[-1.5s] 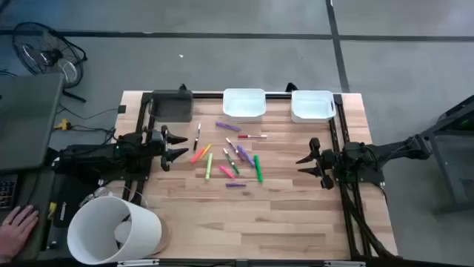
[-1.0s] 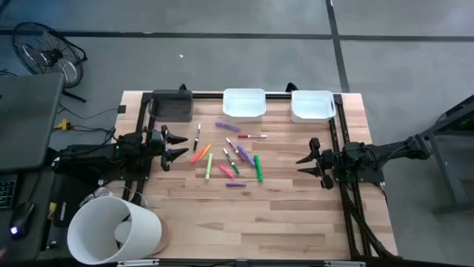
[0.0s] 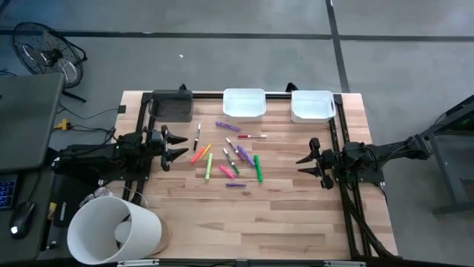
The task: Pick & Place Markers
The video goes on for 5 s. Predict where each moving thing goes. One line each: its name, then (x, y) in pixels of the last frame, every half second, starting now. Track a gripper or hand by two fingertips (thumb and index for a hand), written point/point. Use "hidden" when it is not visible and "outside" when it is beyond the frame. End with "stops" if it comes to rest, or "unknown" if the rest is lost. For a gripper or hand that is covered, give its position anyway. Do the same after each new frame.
robot's right gripper: (298, 170)/(296, 165) (298, 170)/(296, 165) (298, 170)/(296, 165) (298, 170)/(296, 165) (298, 170)/(296, 165) (298, 170)/(296, 165) (298, 170)/(296, 165) (298, 169)/(296, 164) (297, 166)/(296, 161) (297, 162)/(296, 157) (293, 151)/(294, 146)

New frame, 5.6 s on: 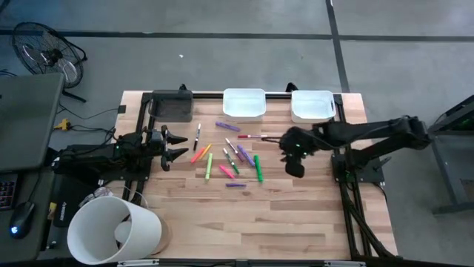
robot's right gripper: (281, 161)/(281, 157) (272, 159)/(272, 155) (264, 154)/(264, 149) (266, 139)/(267, 135) (261, 140)/(261, 133) (262, 138)/(262, 131) (261, 139)/(262, 133) (262, 138)/(263, 131) (262, 133)/(264, 126) stops

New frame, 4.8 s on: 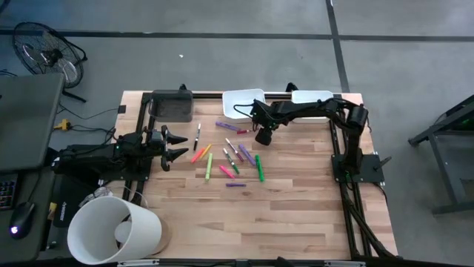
white marker with red cap: (251, 131) (251, 131) (248, 136) (246, 140) (246, 142) (245, 144) (246, 143) (250, 141) (272, 133) (301, 109) hidden
robot's right gripper: (262, 132)/(265, 125) (261, 136)/(263, 130) (259, 147)/(260, 141) (256, 151)/(258, 145) (254, 152)/(255, 146) (254, 151)/(254, 149) (254, 150)/(255, 150) (261, 146)/(261, 145) (283, 138)/(283, 138) (312, 120)/(313, 120) (322, 112)/(322, 112)

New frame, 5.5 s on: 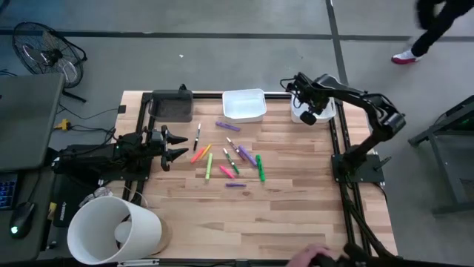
hand on the left: (313, 265)/(330, 254) (315, 265)/(326, 252) (324, 266)/(335, 263) outside outside outside outside outside outside outside outside
robot's right gripper: (319, 109)/(320, 108) (318, 108)/(319, 107) (313, 110)/(315, 106) (299, 125)/(301, 122) (291, 142)/(294, 139) (282, 158)/(285, 155) (265, 173)/(268, 171) (257, 178)/(264, 172) (260, 177)/(267, 172) (266, 176)/(270, 173) (269, 175)/(271, 174)

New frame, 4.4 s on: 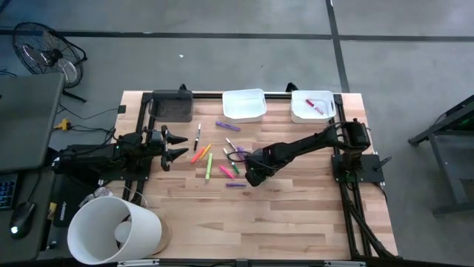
thick green marker: hidden hidden hidden hidden (267, 133) (260, 108) (244, 95) (242, 98) (242, 103) hidden hidden
robot's right gripper: (265, 176)/(269, 172) (269, 175)/(271, 174) (276, 173)/(277, 172) (275, 164)/(277, 163) (269, 145)/(271, 144) (265, 117)/(266, 115) (252, 97)/(252, 94) (250, 97)/(250, 95) (251, 104)/(250, 101) (251, 105)/(250, 103) (252, 104)/(251, 99)

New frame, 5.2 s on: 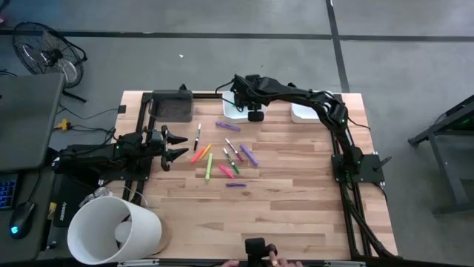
robot's right gripper: (252, 102)/(252, 97) (250, 122)/(252, 117) (252, 148)/(254, 144) (250, 159)/(253, 155) (248, 159)/(253, 153) (247, 159)/(252, 153) (247, 162)/(252, 156) (250, 163)/(255, 156) (253, 162)/(258, 156) stops

